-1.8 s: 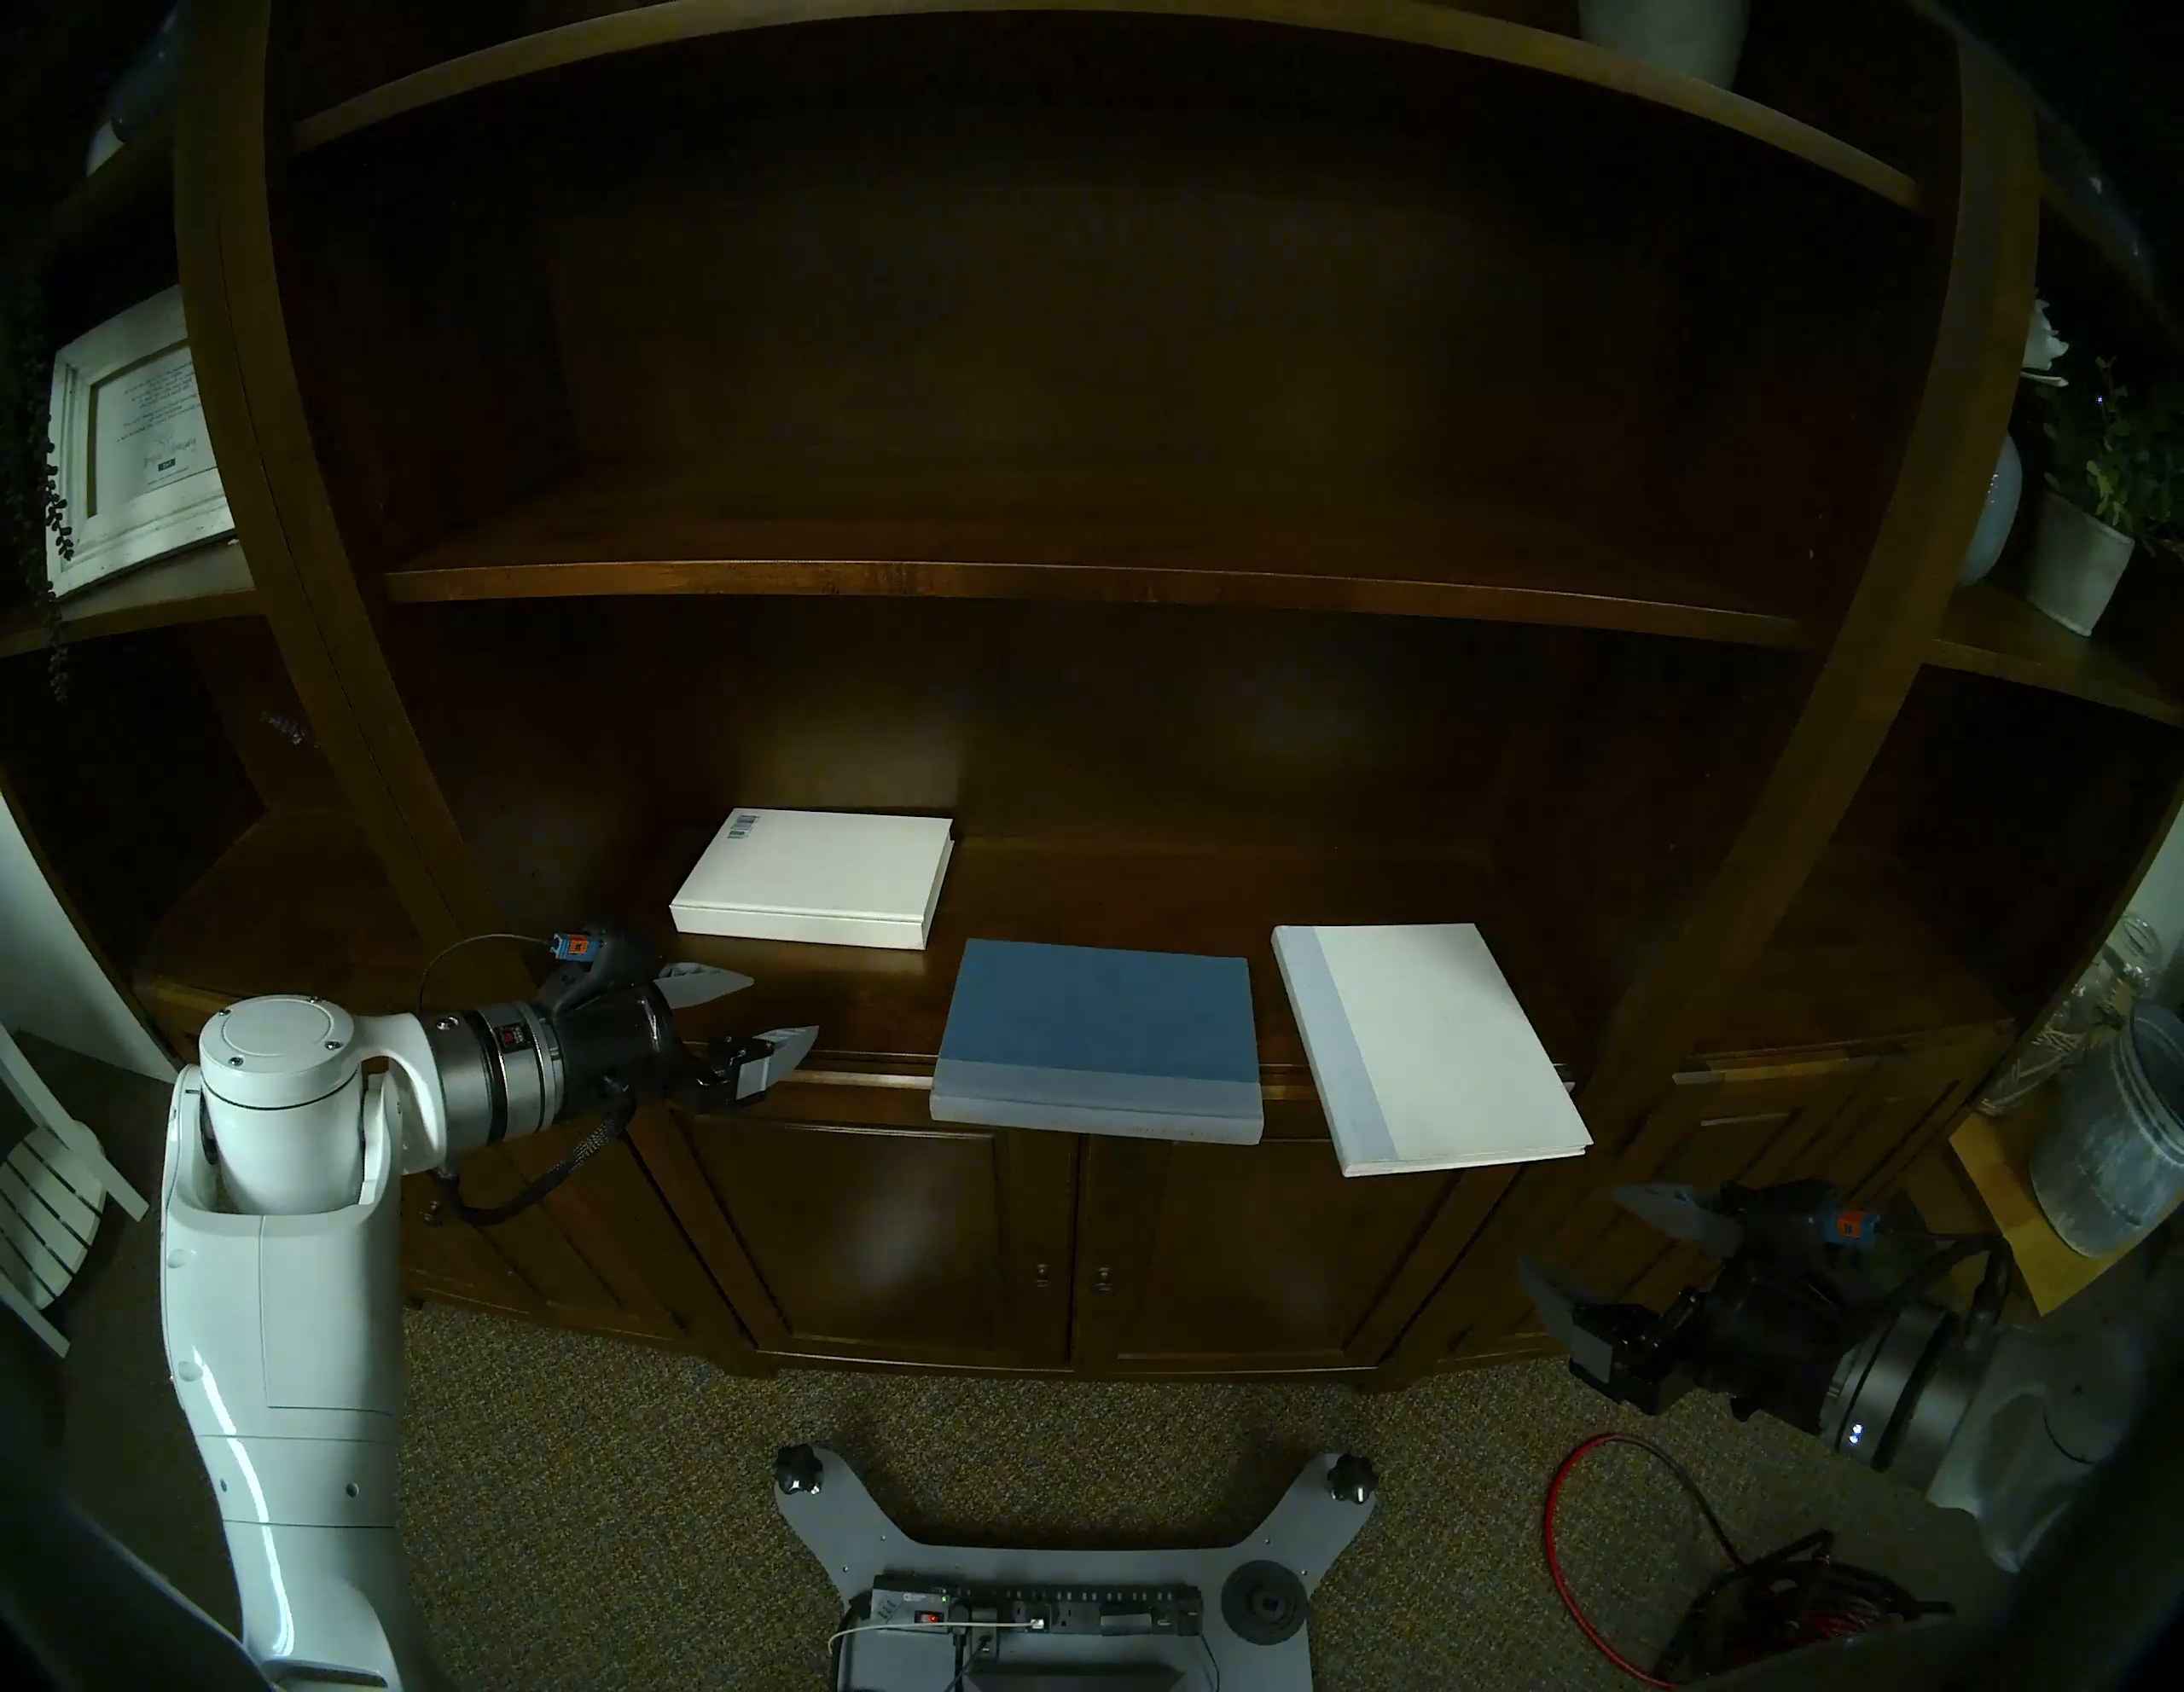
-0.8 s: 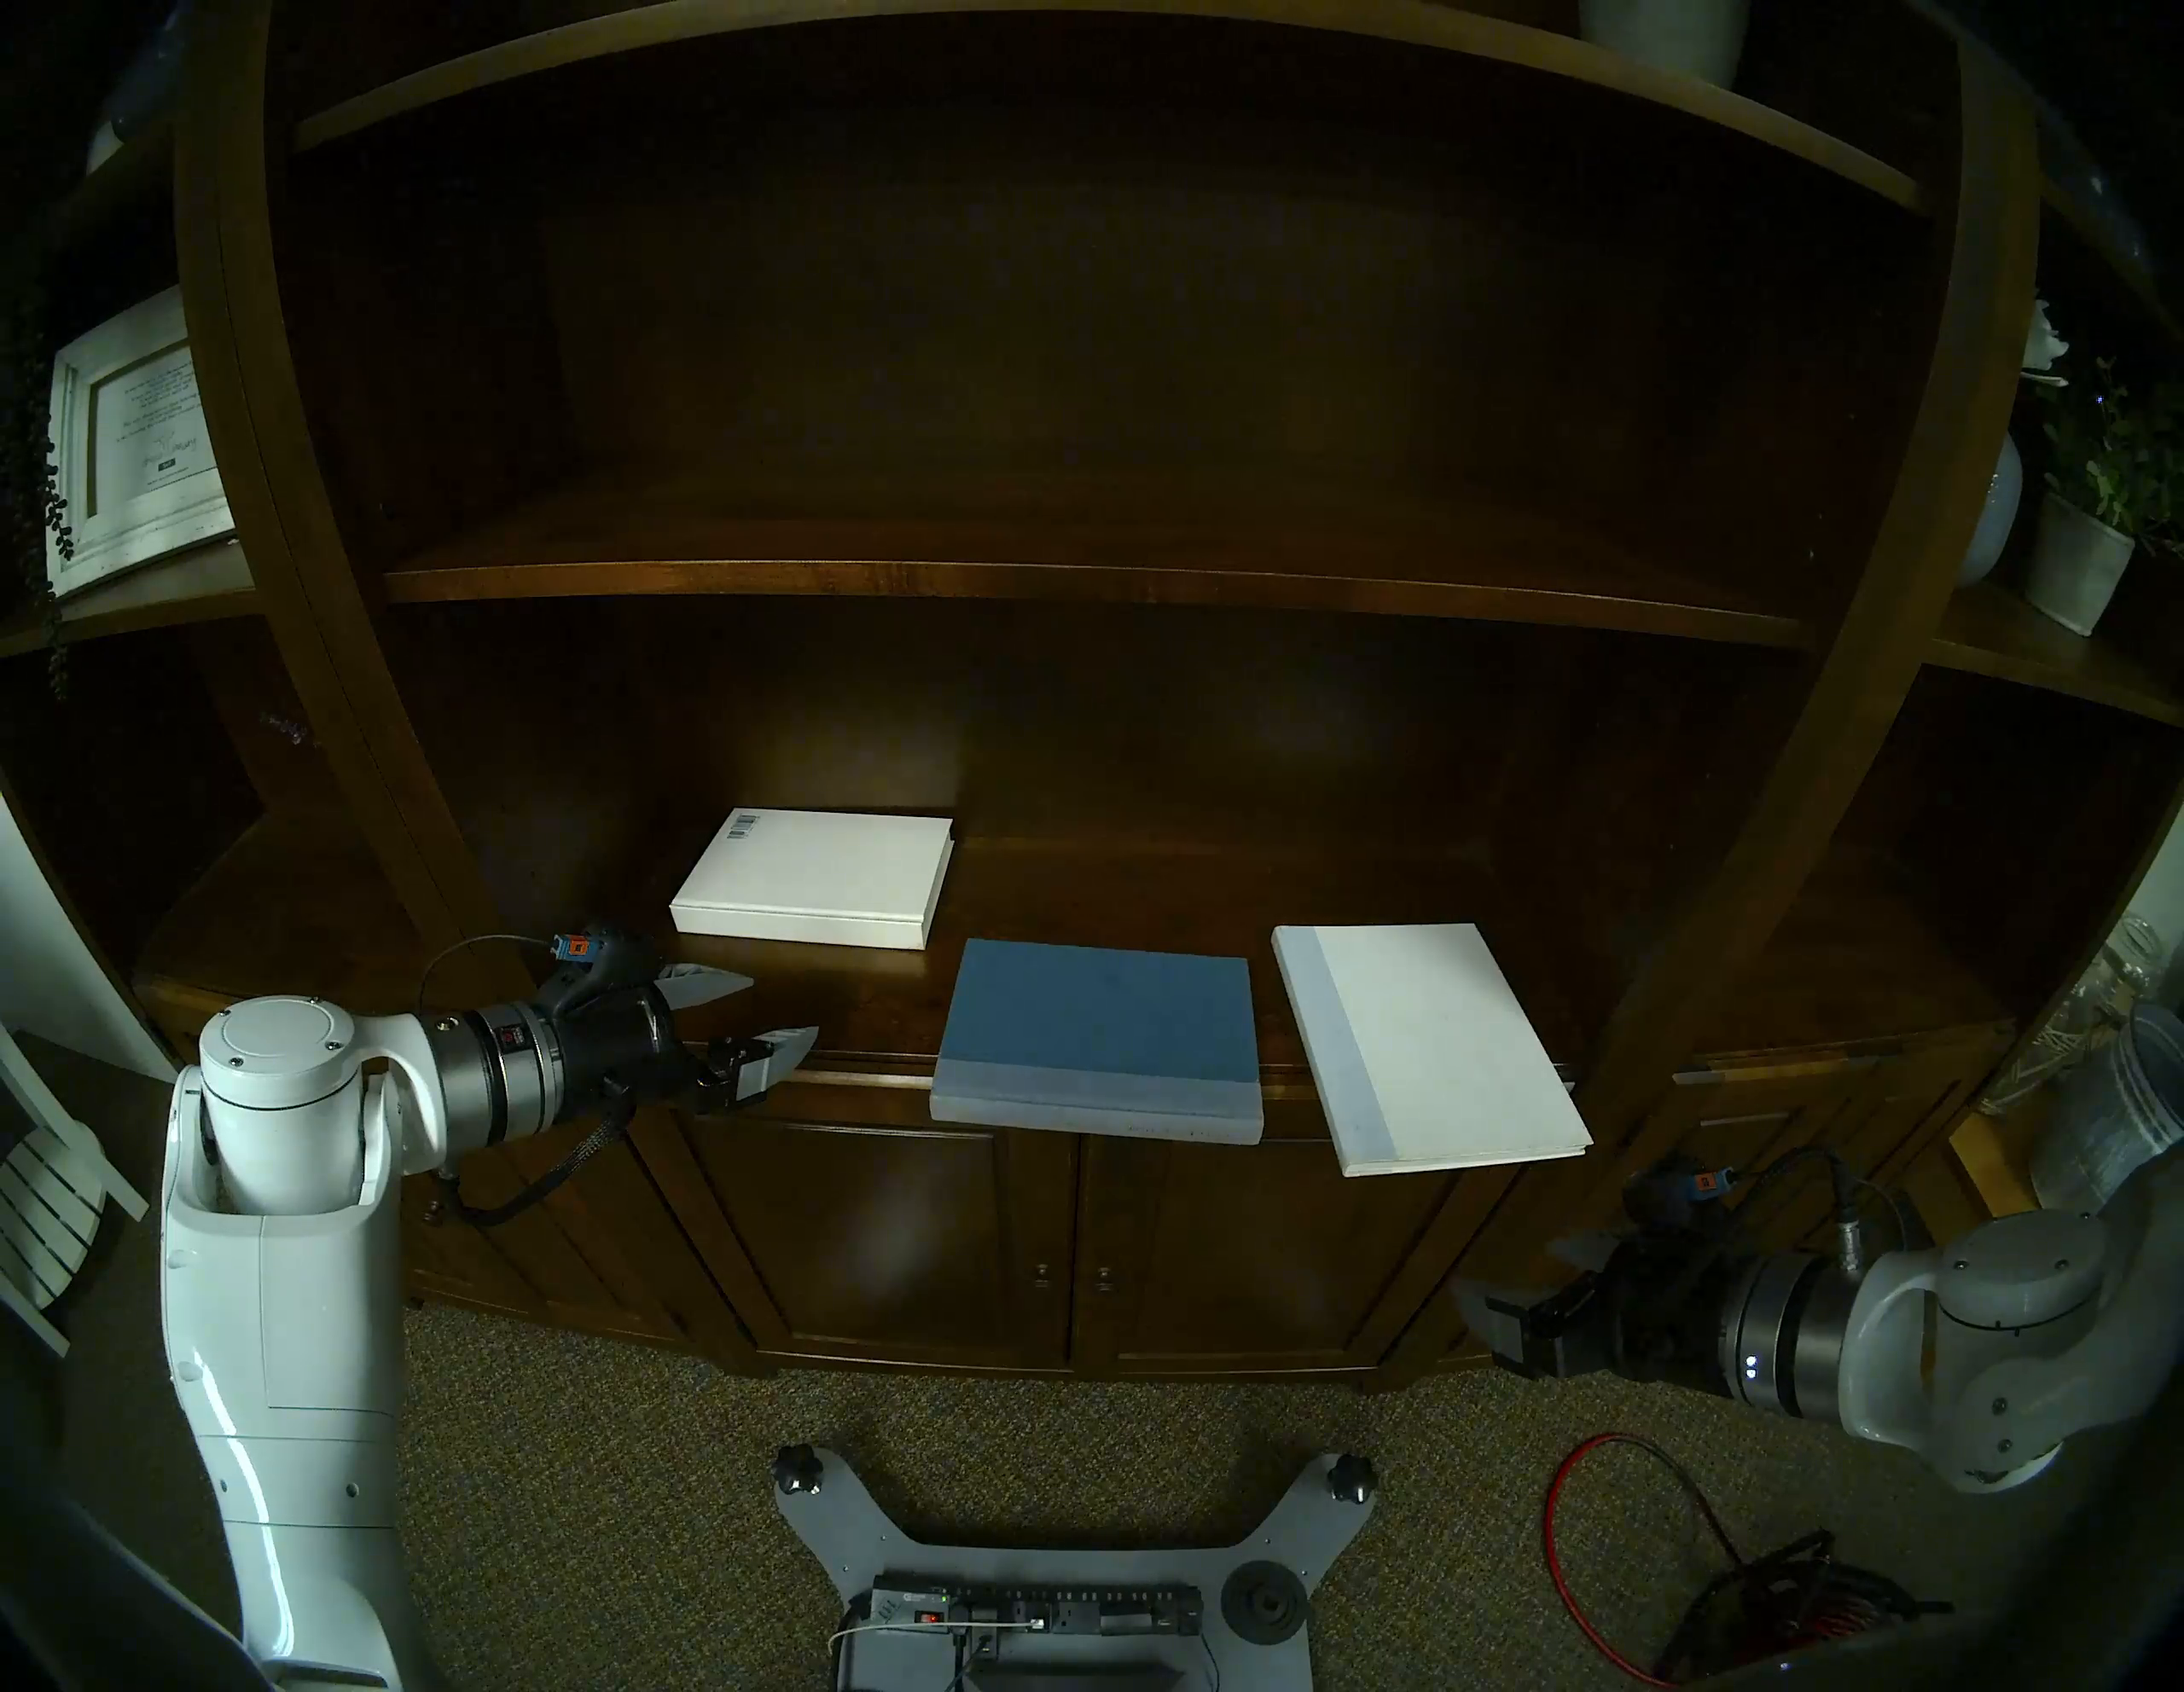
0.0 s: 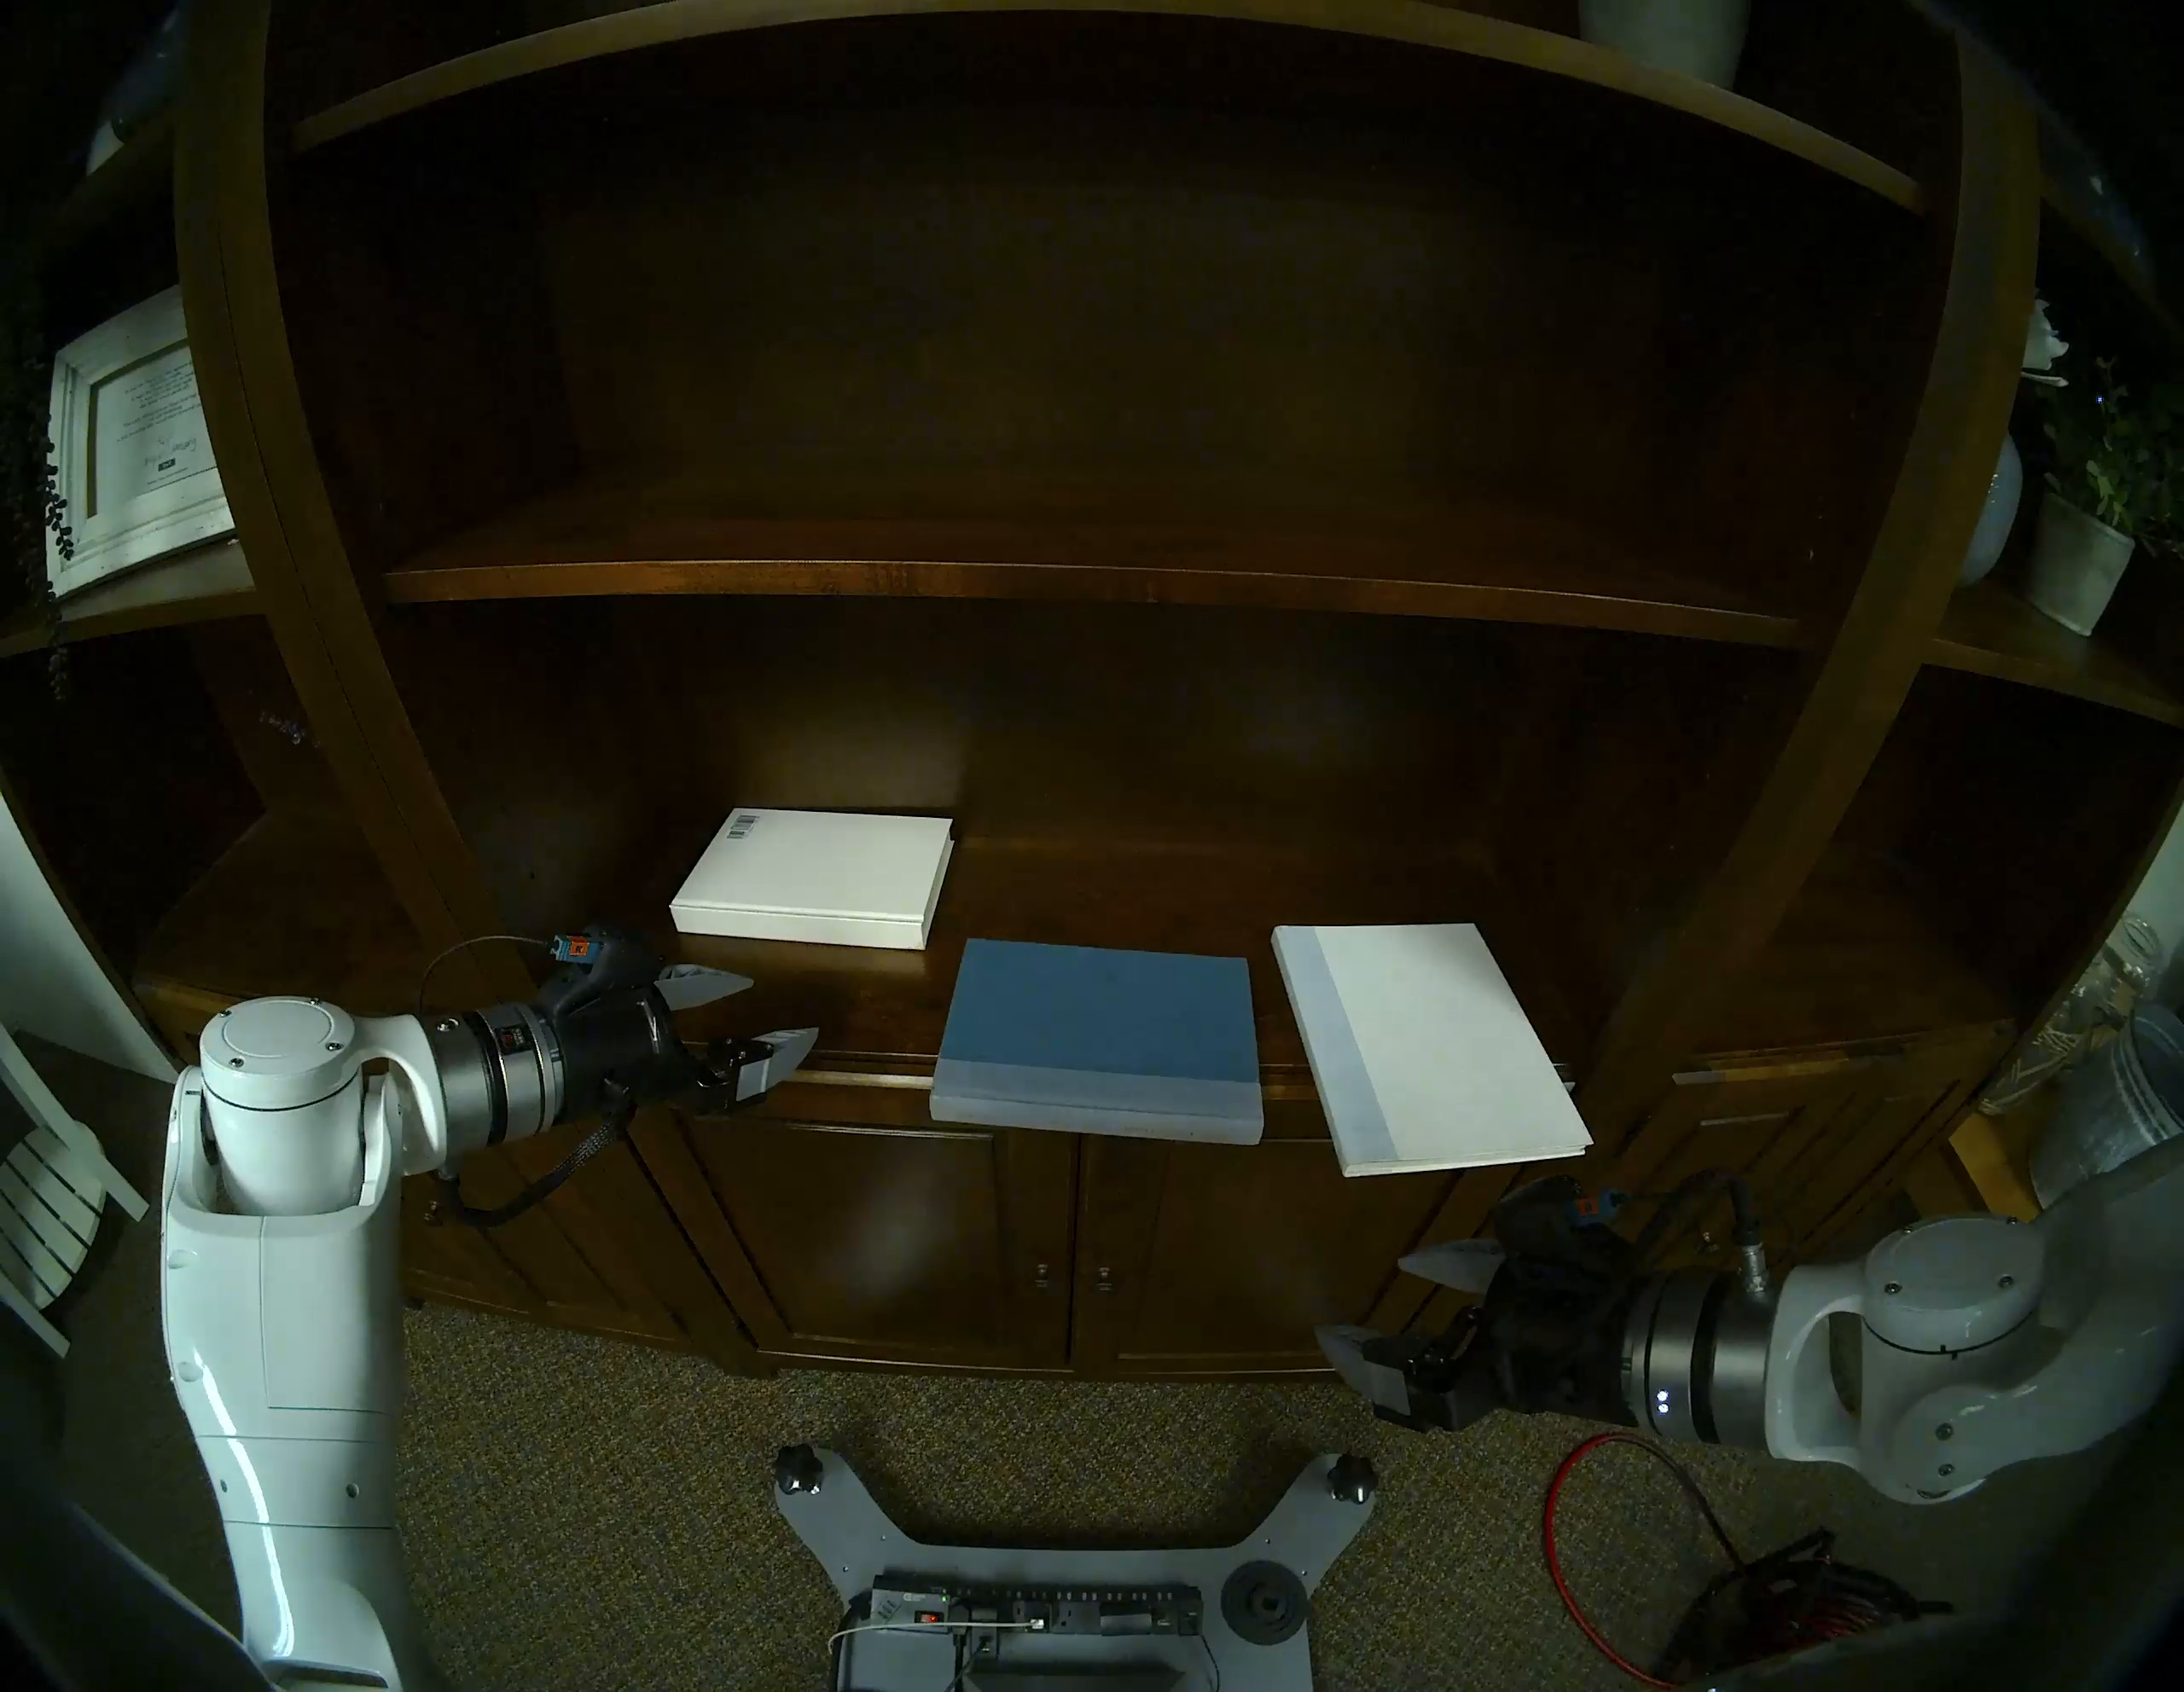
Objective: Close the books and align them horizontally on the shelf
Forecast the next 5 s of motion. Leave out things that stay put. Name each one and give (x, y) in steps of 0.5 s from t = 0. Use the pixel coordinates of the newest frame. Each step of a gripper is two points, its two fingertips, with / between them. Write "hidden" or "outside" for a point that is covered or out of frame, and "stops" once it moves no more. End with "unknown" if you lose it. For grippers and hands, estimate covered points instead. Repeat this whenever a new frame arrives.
robot's left gripper: (702, 987)/(765, 1040) (702, 988)/(765, 1041) (702, 988)/(765, 1041) (693, 964)/(758, 1021) (668, 964)/(737, 1032) (727, 1054)/(798, 1138) (867, 1170)/(942, 1275) (945, 1192)/(1027, 1282) (1023, 1138)/(1109, 1219) (1034, 1105)/(1119, 1176) (1039, 1065)/(1125, 1127)
robot's right gripper: (1436, 1271)/(1359, 1338) (1399, 1273)/(1322, 1345) (1467, 1308)/(1391, 1384) (1504, 1295)/(1432, 1378) (1529, 1297)/(1460, 1385) (1544, 1299)/(1477, 1390) (1556, 1294)/(1490, 1389) (1565, 1291)/(1500, 1388) stops

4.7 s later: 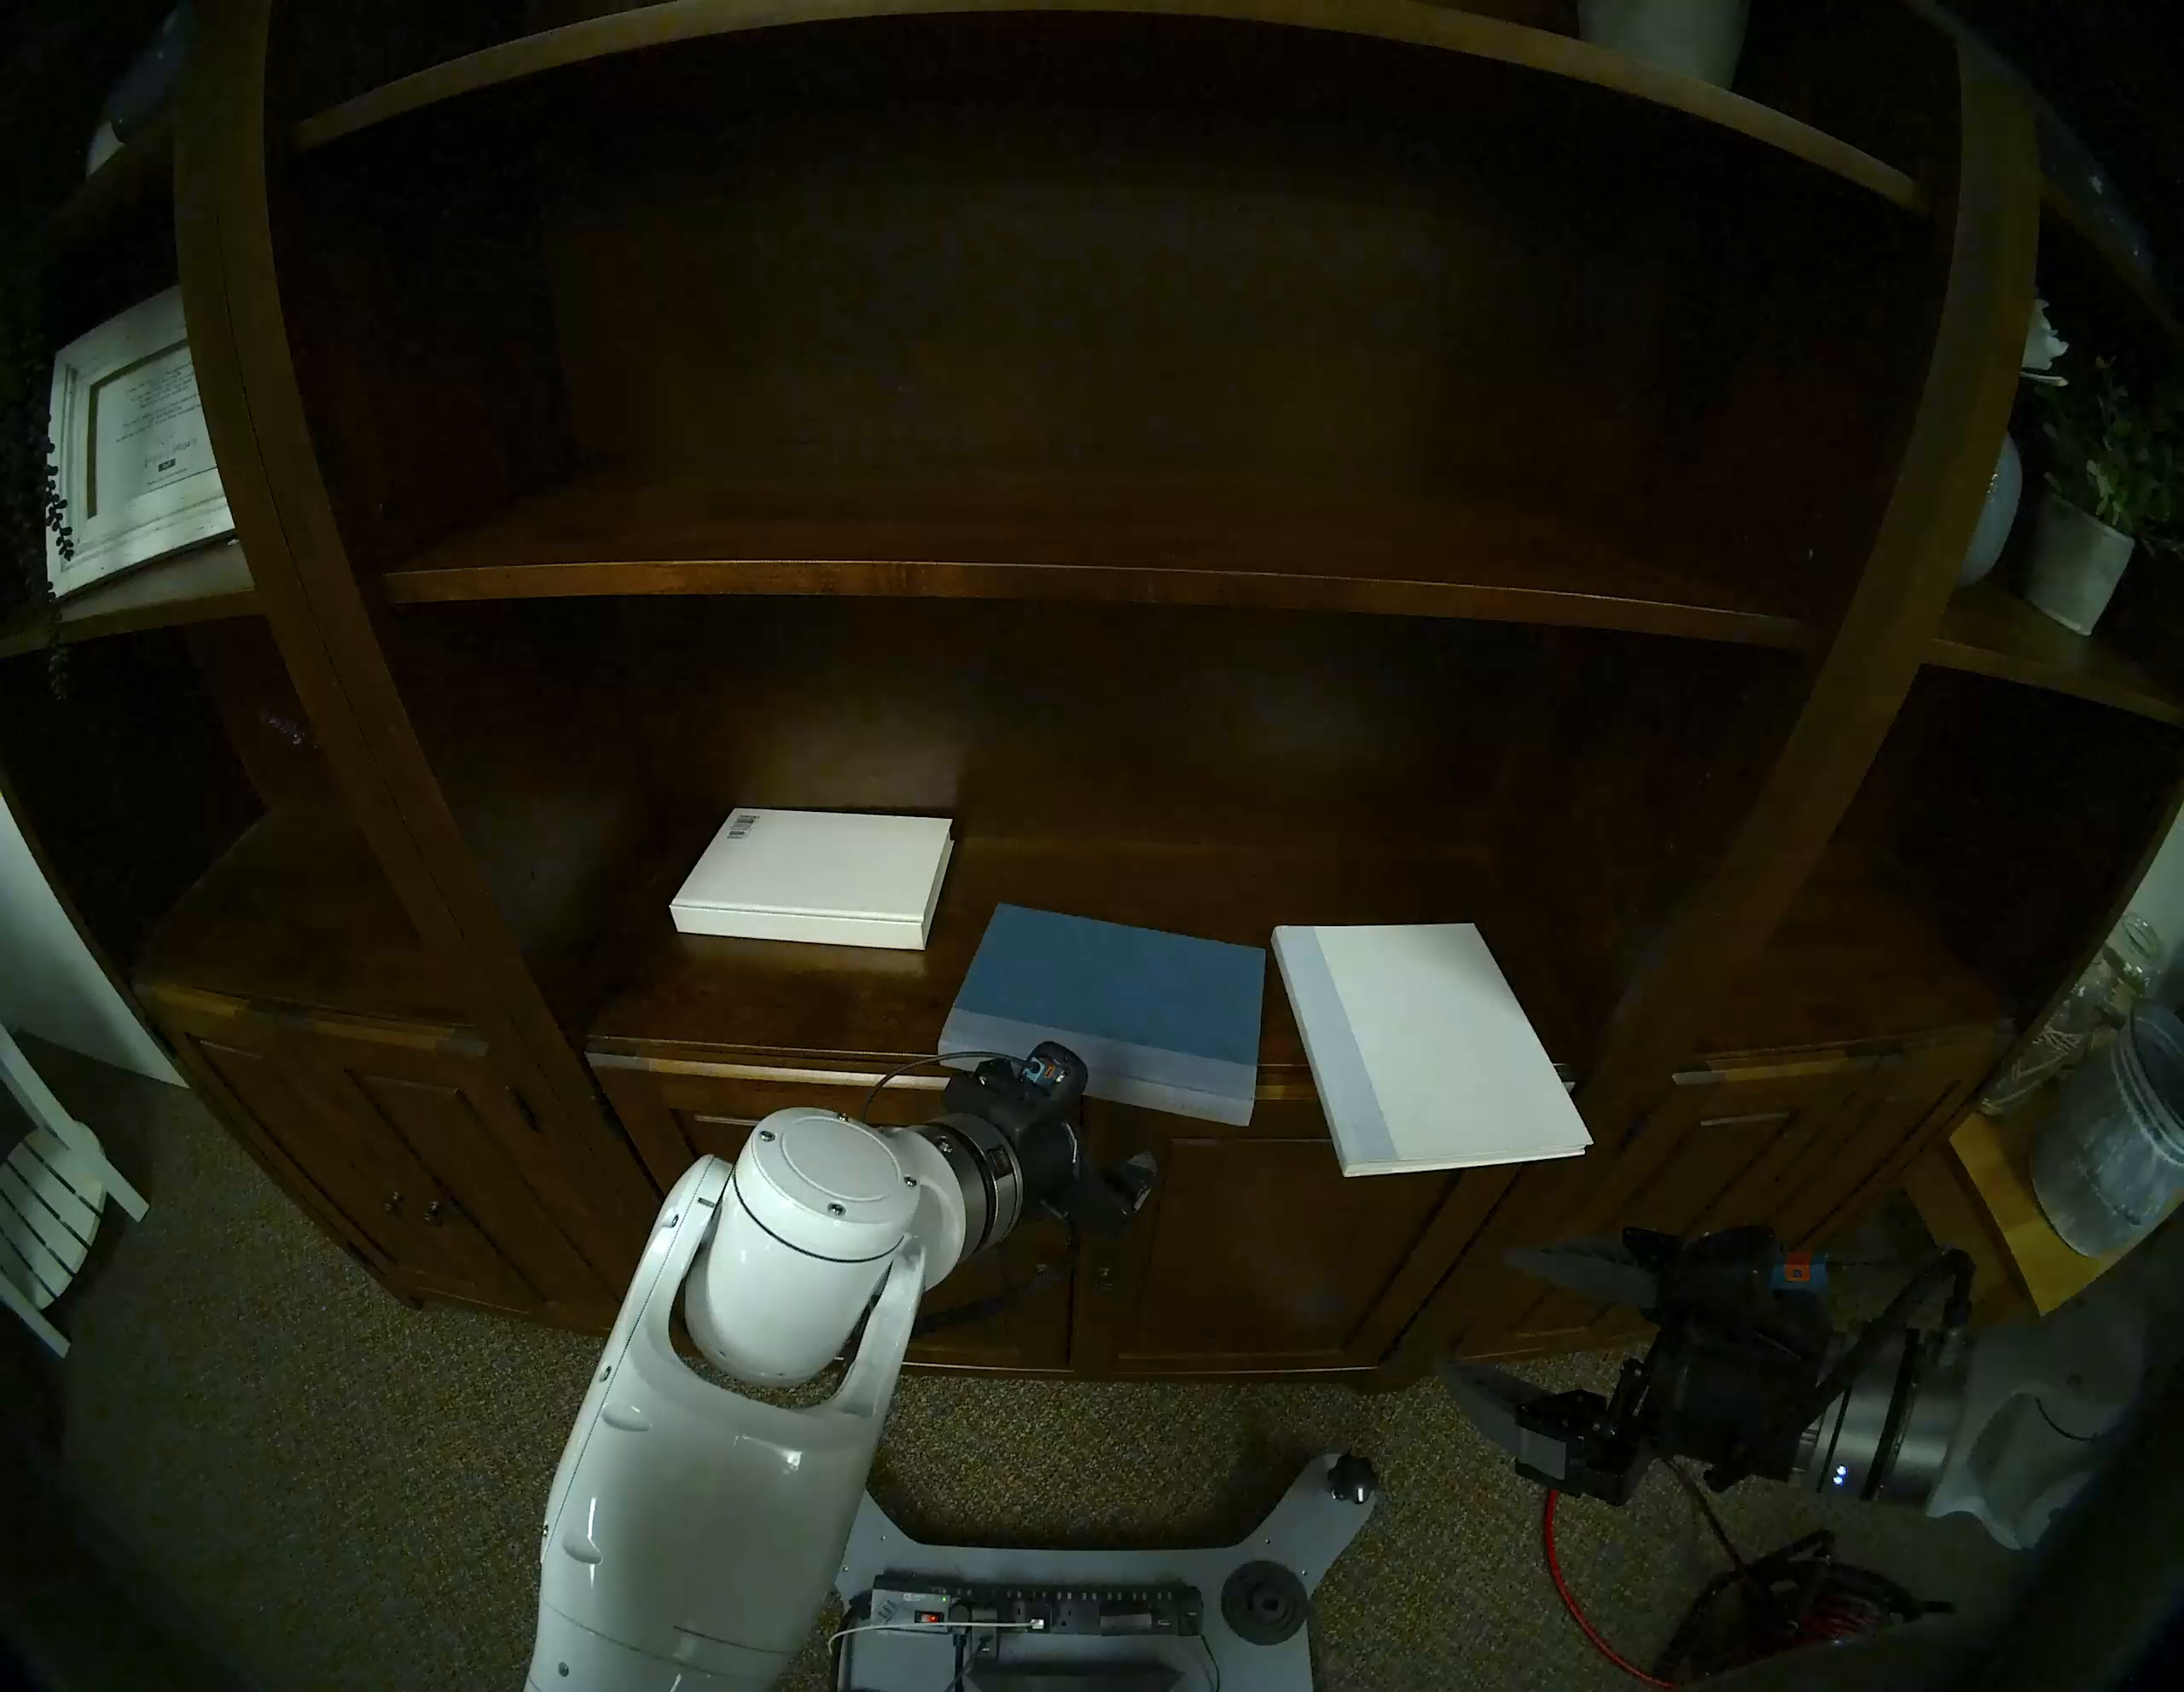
blue book with grey spine: (1106, 1013) (1114, 990) (1121, 970) (1126, 960) (1130, 955) (1130, 955) (1130, 955) (1130, 955) (1128, 954) (1118, 946) (1098, 929)
robot's left gripper: (1036, 1088)/(1121, 1155) (1040, 1049)/(1127, 1106) (1026, 1018)/(1113, 1064) (1027, 983)/(1117, 1018) (1062, 931)/(1156, 968) (1164, 970)/(1265, 1036) (1175, 1012)/(1268, 1087) (1166, 989)/(1253, 1058) (1176, 965)/(1258, 1029) (1171, 938)/(1252, 997) (1132, 905)/(1214, 949)

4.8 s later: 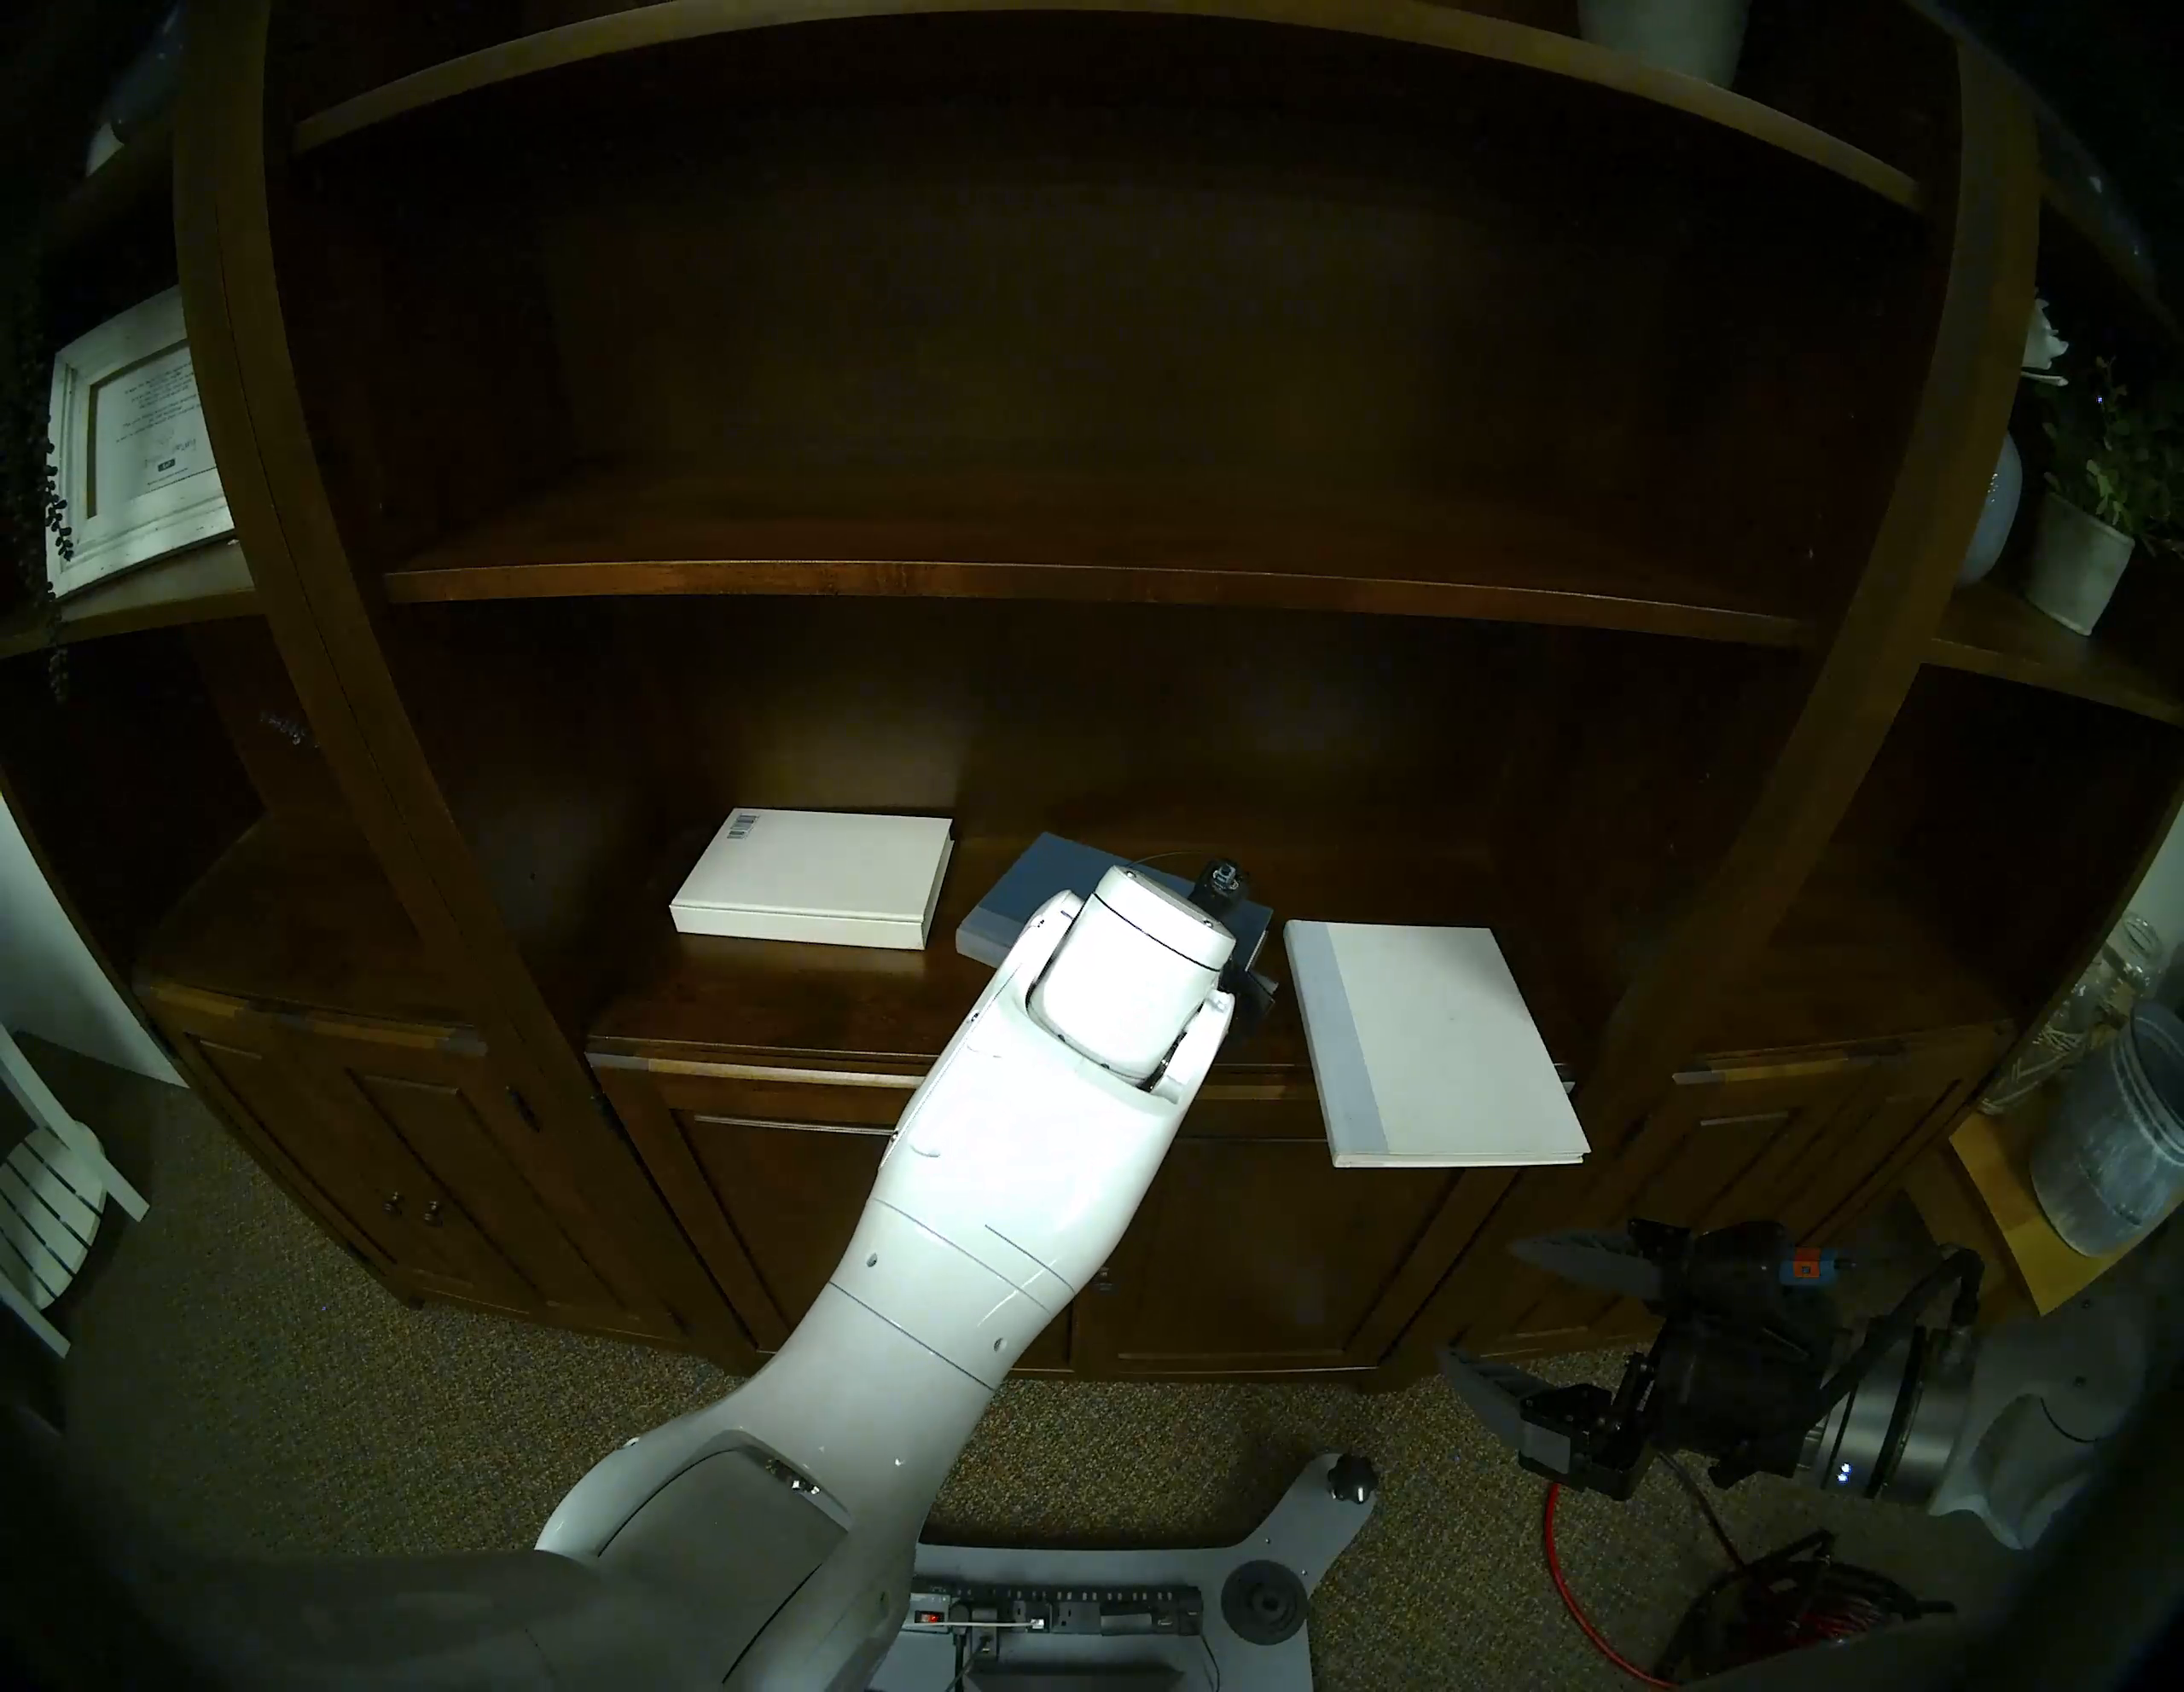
blue book with grey spine: (1113, 942) (1075, 911) (1075, 911) (1075, 911) (1075, 911) (1075, 911) (1075, 911) (1075, 911) (1075, 911) (1080, 905) (1087, 897)
robot's left gripper: (1152, 917)/(1233, 968) (1121, 887)/(1206, 922) (1175, 816)/(1269, 843) (1088, 821)/(1182, 844) (1002, 846)/(1097, 869) (950, 933)/(1046, 963) (934, 995)/(1031, 1037) (956, 982)/(1052, 1027) (967, 974)/(1060, 1010) (992, 963)/(1083, 994) (1008, 952)/(1097, 978)

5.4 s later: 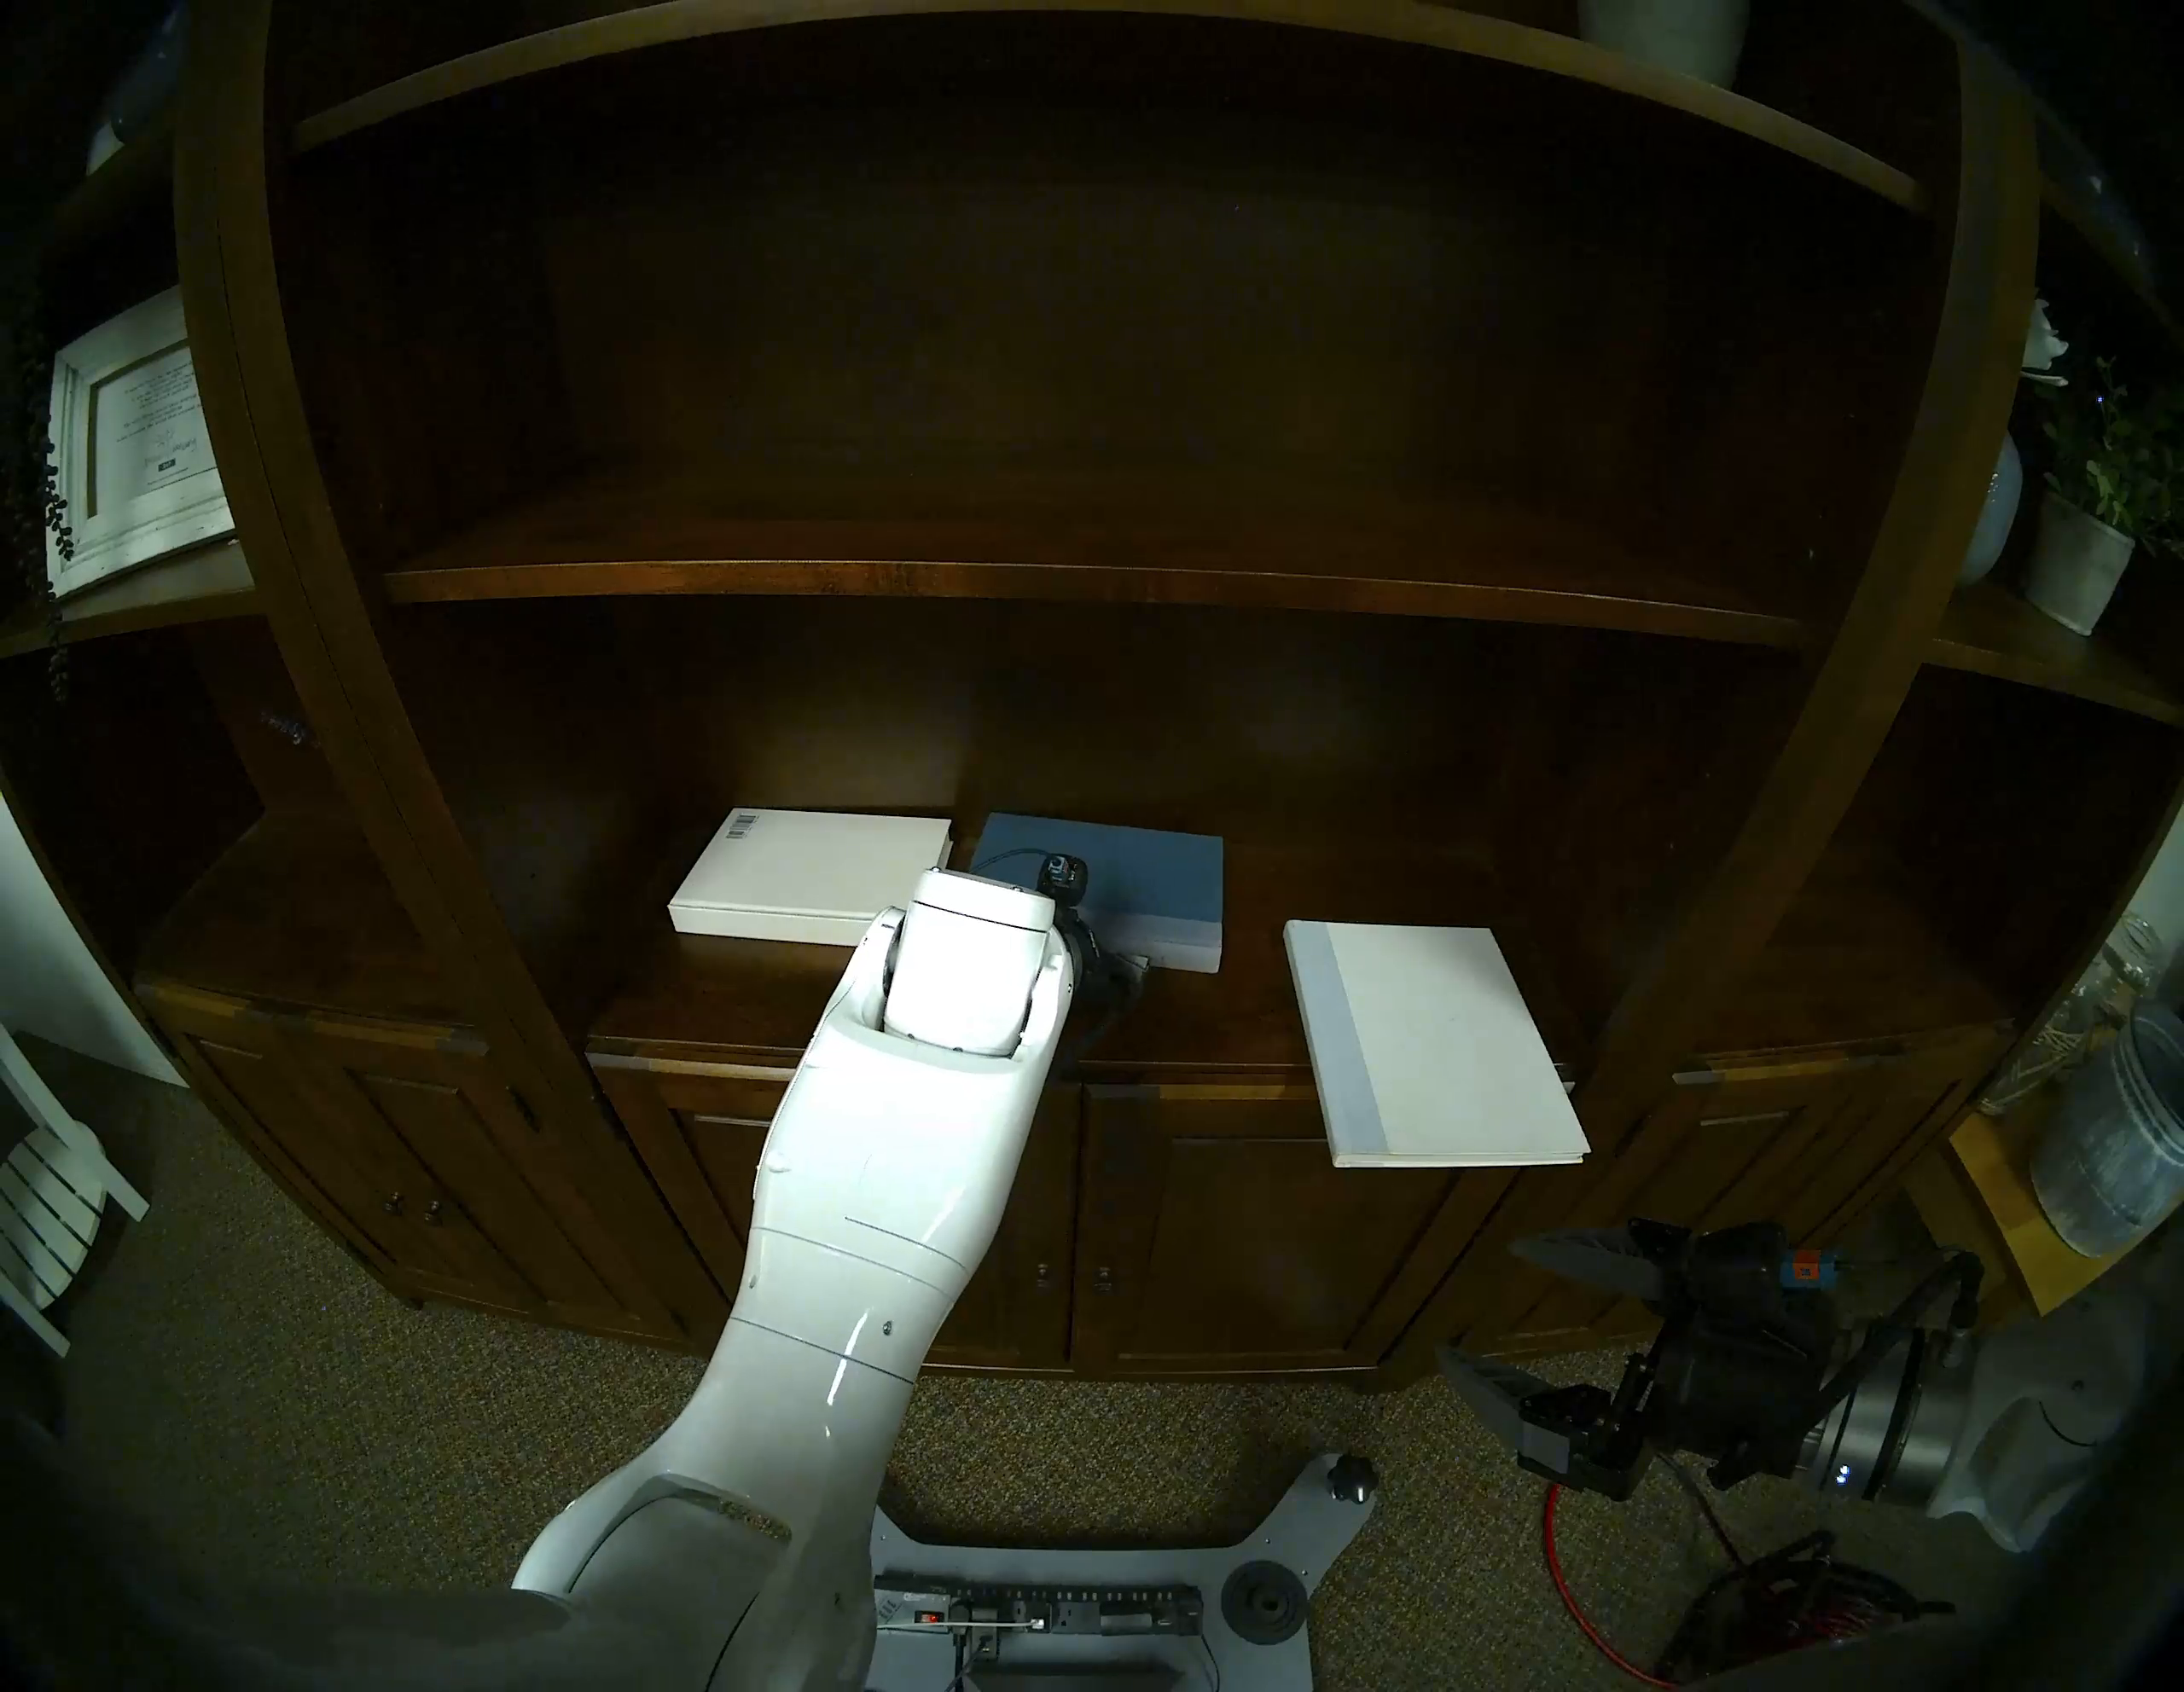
robot's left gripper: (1033, 942)/(1122, 965) (1036, 927)/(1125, 945) (1034, 922)/(1125, 940) (976, 864)/(1070, 879) (942, 818)/(1038, 836) (1007, 848)/(1100, 886) (1076, 914)/(1155, 975) (1058, 920)/(1128, 987) stops
robot's right gripper: (1578, 1274)/(1514, 1375) (1578, 1274)/(1514, 1375) (1578, 1274)/(1514, 1376) (1578, 1275)/(1514, 1376) (1578, 1275)/(1514, 1376) (1578, 1274)/(1514, 1376) (1578, 1274)/(1514, 1375) (1578, 1274)/(1514, 1375) (1567, 1271)/(1504, 1373) (1576, 1333)/(1506, 1416) (1594, 1311)/(1512, 1372)

